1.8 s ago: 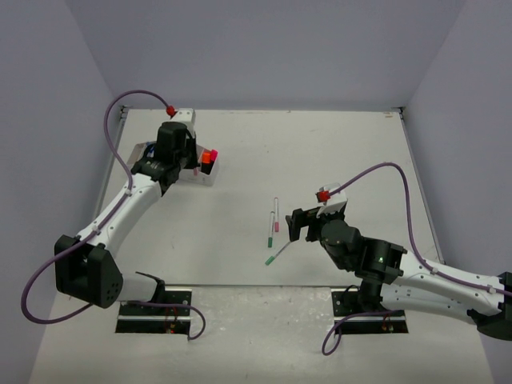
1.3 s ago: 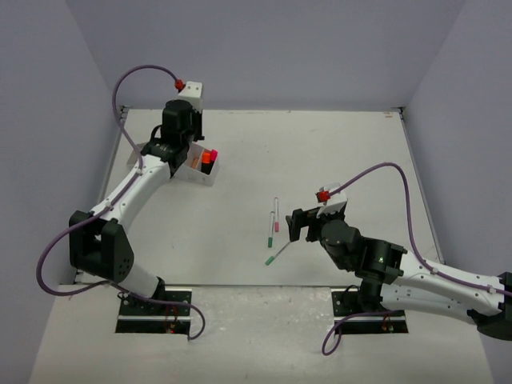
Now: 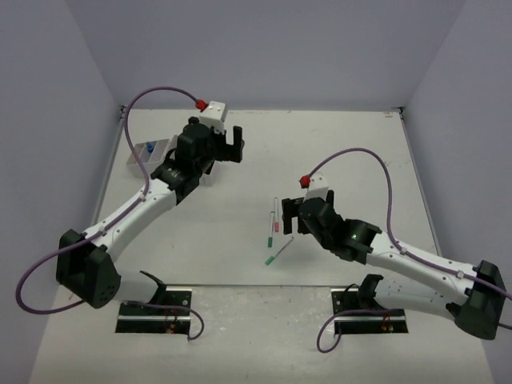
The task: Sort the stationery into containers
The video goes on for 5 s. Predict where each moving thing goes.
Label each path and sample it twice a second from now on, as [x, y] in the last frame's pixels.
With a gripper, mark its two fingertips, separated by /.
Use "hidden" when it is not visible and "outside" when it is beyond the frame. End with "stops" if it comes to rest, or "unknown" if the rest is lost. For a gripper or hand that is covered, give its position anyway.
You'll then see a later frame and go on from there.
pink-capped white pen: [276, 214] [276, 214] [276, 214] [275, 214] [274, 214] [275, 214] [275, 209] [268, 200] [255, 196] [232, 152] [151, 126]
robot's left gripper: [213, 135]/[241, 141] [179, 146]/[210, 150] [172, 165]/[203, 168] [173, 168]/[205, 172] [174, 169]/[205, 173] [172, 170]/[204, 174] [178, 171]/[209, 174] [244, 171]/[260, 175] [263, 184]/[263, 185] [228, 134]/[229, 133] [134, 110]/[136, 109]
robot's right gripper: [284, 216]/[312, 209] [273, 221]/[284, 219] [278, 220]/[286, 219] [279, 222]/[286, 222] [277, 216]/[282, 216] [276, 219]/[281, 219] [280, 219]/[280, 219] [268, 207]/[269, 207] [263, 210]/[264, 210] [260, 210]/[279, 193] [264, 216]/[282, 199]

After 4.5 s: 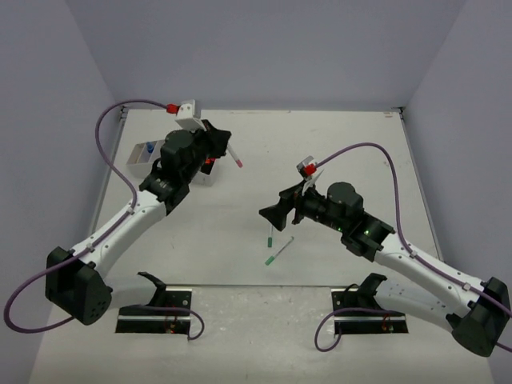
pink-capped white pen: [232, 152] [151, 126] [151, 139] [154, 147] hidden hidden hidden hidden hidden hidden hidden
dark-green-capped white pen: [271, 230] [271, 230] [271, 230] [271, 230] [271, 230] [270, 228] [266, 215] [260, 179] [262, 171] [240, 137] [166, 132]
robot's left gripper: [228, 133]/[229, 133] [134, 110]/[136, 109] [142, 117]/[144, 116] [145, 128]/[158, 123] [158, 116]/[185, 111] [178, 131]/[204, 129] [188, 142]/[211, 140] [254, 165]/[260, 170] [267, 166]/[268, 167] [231, 102]/[233, 102] [143, 114]/[144, 114]
robot's right gripper: [260, 210]/[279, 193] [264, 216]/[282, 199] [262, 217]/[281, 201] [263, 214]/[284, 200] [271, 219]/[285, 217] [270, 236]/[276, 235] [267, 227]/[269, 226] [264, 187]/[266, 186] [264, 187]/[267, 186] [267, 185]/[296, 177] [273, 192]/[302, 184]

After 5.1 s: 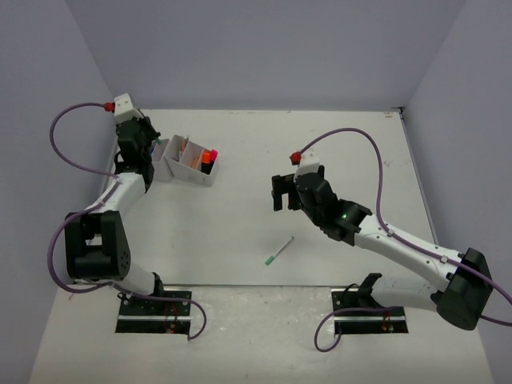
light-green-capped white pen: [279, 250] [279, 250] [279, 250] [279, 249] [278, 246] [277, 240] [265, 200] [255, 183] [203, 152] [152, 121] [154, 137]
robot's left gripper: [145, 118]/[146, 117] [149, 127]/[151, 126] [148, 112]/[170, 104] [176, 120]/[203, 115] [194, 134]/[221, 132] [216, 140]/[238, 142] [255, 151]/[260, 161] [266, 167]/[267, 171] [264, 150]/[265, 151] [142, 106]/[144, 105] [147, 131]/[149, 130]
robot's right gripper: [273, 192]/[301, 184] [272, 193]/[300, 185] [272, 201]/[300, 200] [276, 245]/[290, 249] [271, 255]/[275, 256] [271, 236]/[272, 236] [268, 196]/[268, 196] [264, 193]/[265, 193] [257, 189]/[280, 175] [267, 186]/[294, 176] [264, 190]/[290, 180]

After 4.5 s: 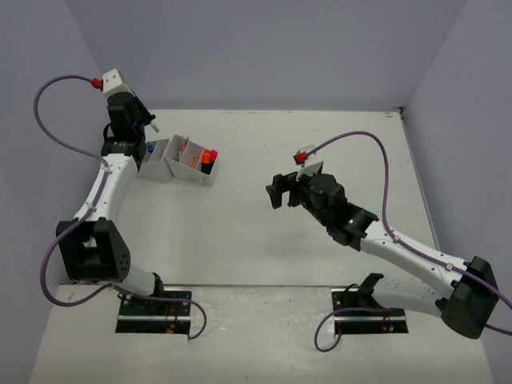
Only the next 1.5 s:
light-green-capped white pen: [148, 119] [155, 139] hidden hidden
robot's left gripper: [140, 107]/[142, 106] [148, 132]/[150, 131] [150, 135]/[174, 125] [141, 131]/[172, 124]
robot's right gripper: [267, 186]/[294, 176] [264, 191]/[290, 180] [265, 190]/[291, 179] [347, 162]/[381, 166]

